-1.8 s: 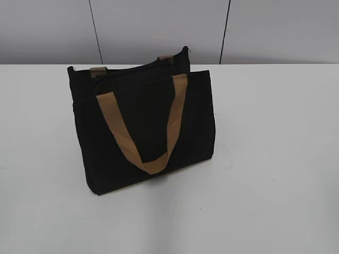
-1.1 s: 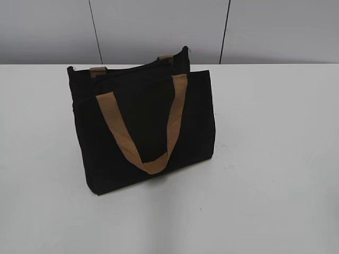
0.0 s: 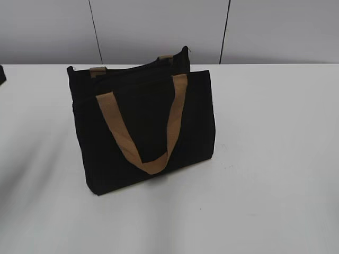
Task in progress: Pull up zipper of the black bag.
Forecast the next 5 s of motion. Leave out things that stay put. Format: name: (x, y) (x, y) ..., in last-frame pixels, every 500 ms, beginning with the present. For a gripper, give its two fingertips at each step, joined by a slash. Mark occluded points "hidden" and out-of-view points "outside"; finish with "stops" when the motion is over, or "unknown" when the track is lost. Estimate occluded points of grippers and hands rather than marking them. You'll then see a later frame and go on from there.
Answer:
metal zipper pull with ring: hidden hidden hidden hidden hidden hidden hidden (62, 93) (70, 90) (76, 75) (77, 71)
robot's left gripper: outside/(3, 73) (35, 122)/(56, 126) (67, 141)/(85, 147) (75, 139)/(92, 144) (79, 132)/(94, 137) (81, 136)/(94, 140) (86, 143)/(87, 144) (83, 125)/(84, 125) (48, 75)/(48, 75) (33, 38)/(33, 38) (36, 35)/(36, 36)

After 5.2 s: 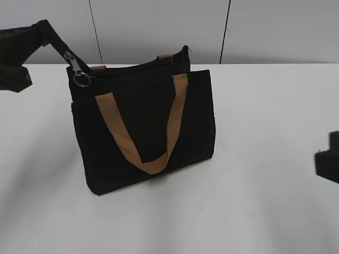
metal zipper pull with ring: (78, 71) (78, 71) (78, 71) (78, 71) (77, 70) (76, 70) (76, 69) (77, 70) (75, 70) (73, 74) (85, 76)
robot's left gripper: (36, 36)/(36, 36) (36, 35)/(37, 35) (36, 34)/(36, 34) (36, 34)/(37, 34) (36, 34)/(37, 34) (36, 34)/(37, 34) (36, 34)/(37, 34) (36, 34)/(37, 34) (36, 34)/(37, 34) (39, 73)/(39, 74) (33, 106)/(34, 106)
robot's right gripper: (326, 166)/(338, 146) (186, 118)/(192, 103) (101, 94)/(108, 80) (90, 98)/(99, 87) (87, 88)/(98, 78) (83, 91)/(92, 83) (81, 85)/(89, 78) (81, 94)/(90, 86) (79, 84)/(85, 81) (82, 82)/(82, 82) (95, 79)/(95, 79)

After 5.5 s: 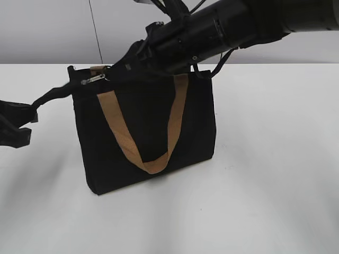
metal zipper pull with ring: (98, 78) (117, 70) (122, 69) (122, 69) (122, 69) (122, 69) (121, 70) (110, 71) (105, 73) (121, 74) (168, 59)
robot's left gripper: (32, 112)/(32, 112) (24, 122)/(24, 122) (23, 95)/(44, 103) (44, 89)/(72, 103) (59, 68)/(88, 84) (81, 80)/(88, 84) (76, 85)/(76, 85) (48, 102)/(49, 102) (32, 109)/(33, 110) (29, 110)/(30, 111) (29, 110)/(30, 111)
robot's right gripper: (114, 74)/(114, 74) (137, 69)/(137, 69) (133, 73)/(133, 73) (133, 73)/(133, 73) (133, 73)/(133, 73) (133, 73)/(133, 73) (132, 74)/(132, 74) (125, 72)/(125, 72) (114, 72)/(114, 72) (133, 74)/(133, 74) (186, 55)/(186, 55)

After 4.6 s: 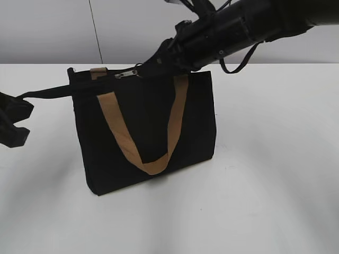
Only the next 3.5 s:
metal zipper pull with ring: (131, 72) (181, 55) (180, 56) (177, 65) (176, 68) stops
robot's left gripper: (29, 110)/(30, 111) (29, 110)/(30, 111) (28, 114)/(37, 118) (2, 149)/(34, 155) outside outside stops
robot's right gripper: (147, 71)/(147, 71) (192, 54)/(192, 54) (190, 49)/(197, 48) (204, 70)/(218, 64) (249, 114)/(264, 100) outside outside outside

